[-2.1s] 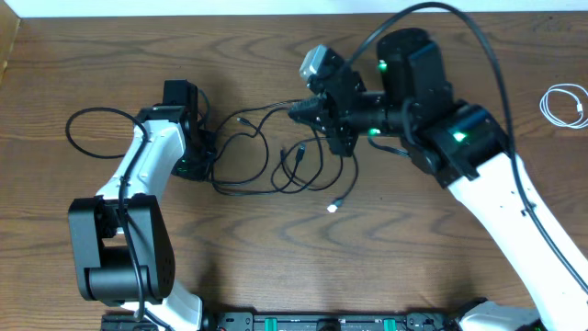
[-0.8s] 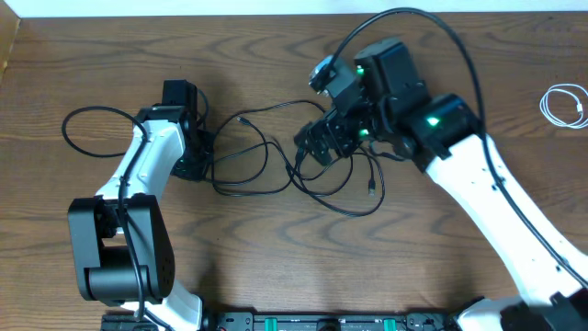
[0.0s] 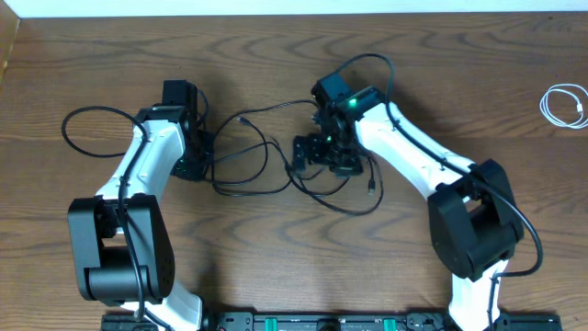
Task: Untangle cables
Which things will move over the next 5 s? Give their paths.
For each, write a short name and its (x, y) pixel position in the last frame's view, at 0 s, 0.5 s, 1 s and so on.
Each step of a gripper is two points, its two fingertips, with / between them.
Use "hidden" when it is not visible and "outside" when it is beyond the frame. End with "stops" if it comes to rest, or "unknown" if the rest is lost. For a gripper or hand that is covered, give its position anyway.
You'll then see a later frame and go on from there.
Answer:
short black cable: (281, 150) (274, 146) (274, 142) stops
long black cable: (301, 168) (280, 152) (278, 143) (278, 140) (281, 140) (286, 145) (286, 149) (277, 146) (272, 142) (266, 138) (298, 128)
robot's left gripper: (203, 167)/(203, 165) (203, 167)/(203, 165) (203, 167)/(204, 165) (204, 167)/(205, 165) (202, 166)/(203, 163) (199, 166)/(200, 163) (197, 162)/(199, 158) (164, 181)/(165, 177) stops
robot's right gripper: (293, 170)/(333, 175) (283, 134)/(283, 134) (289, 78)/(289, 78) (297, 79)/(297, 79) (301, 91)/(304, 89) (317, 108)/(325, 104) (285, 117)/(303, 109) (227, 175)/(243, 150) (237, 172)/(242, 159) (229, 141)/(229, 141) (272, 29)/(272, 29)

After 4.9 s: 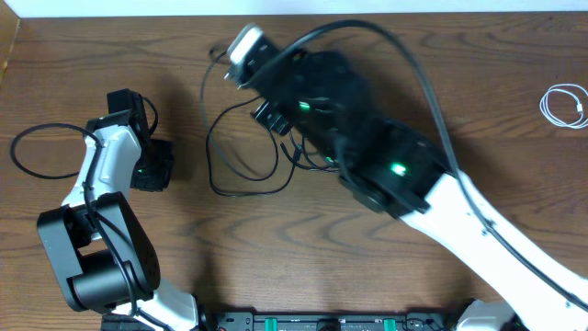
long black cable: (280, 133) (367, 106) (415, 147) (424, 162) (425, 159) (415, 148) stops
robot's left gripper: (165, 181)/(167, 175) (166, 181)/(167, 175) (169, 179)/(171, 173) (194, 149)/(197, 144) (228, 141)/(236, 135) stops
robot's right gripper: (253, 60)/(253, 60) outside outside (559, 78)/(559, 78) (496, 121)/(496, 121) (457, 127)/(482, 131) (434, 80)/(478, 89) (365, 96)/(406, 97) (376, 97)/(422, 104) (384, 132)/(426, 145) (399, 151)/(412, 158)

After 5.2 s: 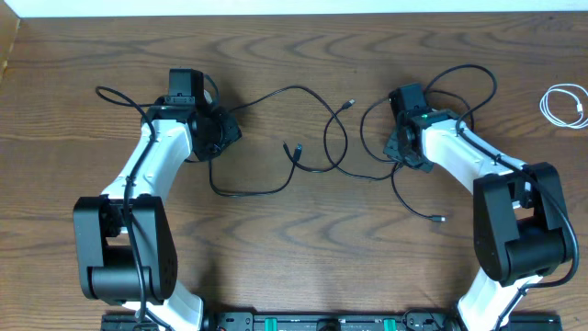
long black cable: (413, 149) (421, 162) (401, 99) (398, 109) (380, 137) (394, 150) (436, 154) (446, 152) (445, 151) (441, 154) (431, 162)
robot's right gripper: (405, 155)/(411, 157) (419, 168)/(419, 168) (424, 73)/(424, 73) (431, 82)/(431, 82) (392, 119)/(392, 119) (396, 160)/(396, 160) (470, 138)/(473, 137) (401, 156)/(425, 145) (391, 170)/(411, 162) (394, 162)/(397, 161) (385, 168)/(385, 168)

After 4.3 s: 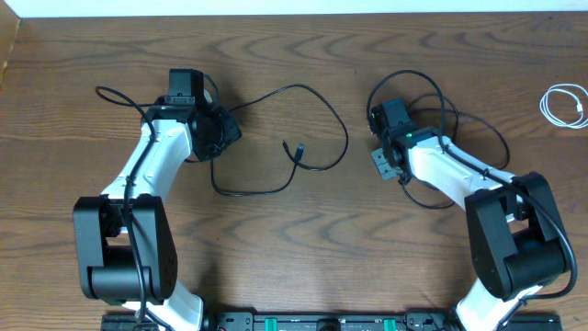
long black cable: (445, 151) (435, 159) (425, 168) (423, 171) (424, 173) (435, 176) (448, 174) (489, 170) (525, 167) (545, 167) (542, 168)
robot's right gripper: (393, 161)/(400, 158) (393, 164)/(398, 163) (384, 176)/(384, 176) (386, 154)/(387, 154) (391, 176)/(408, 173) (386, 186)/(403, 180) (392, 184)/(392, 184) (458, 165)/(458, 165) (550, 109)/(550, 109) (571, 131)/(574, 132) (515, 104)/(552, 122)

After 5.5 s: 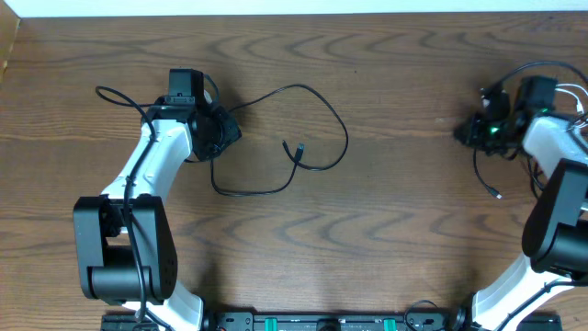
short black cable: (278, 141) (278, 141) (278, 141) (278, 141) (278, 141) (288, 153) (273, 145) stops
long black cable: (542, 168) (554, 164) stops
robot's left gripper: (228, 141)/(240, 133) (228, 141)/(240, 133) (224, 141)/(235, 133) (210, 146)/(221, 137) (177, 165)/(182, 157) (178, 166)/(185, 155) stops
robot's right gripper: (456, 133)/(459, 134) (493, 158)/(497, 160) (487, 148)/(497, 153) (350, 122)/(363, 120) (288, 167)/(307, 159) (302, 163)/(302, 163) (271, 126)/(271, 126) (294, 154)/(295, 154) (255, 205)/(258, 197) (264, 215)/(273, 178) (273, 201)/(279, 178)

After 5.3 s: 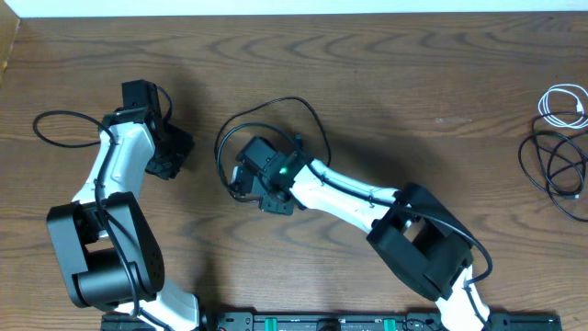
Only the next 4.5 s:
short black cable: (274, 149) (273, 148) (276, 136) (281, 124) (282, 122) (277, 123) (271, 124) (269, 126) (272, 128) (278, 128)
robot's right gripper: (271, 204)/(275, 186) (273, 198)/(273, 197) (272, 181)/(272, 181) (285, 138)/(285, 138) (295, 150)/(303, 136) (283, 154)/(283, 154) (254, 143)/(254, 143) (255, 176)/(264, 156) (255, 183)/(260, 169) (271, 167)/(271, 167)

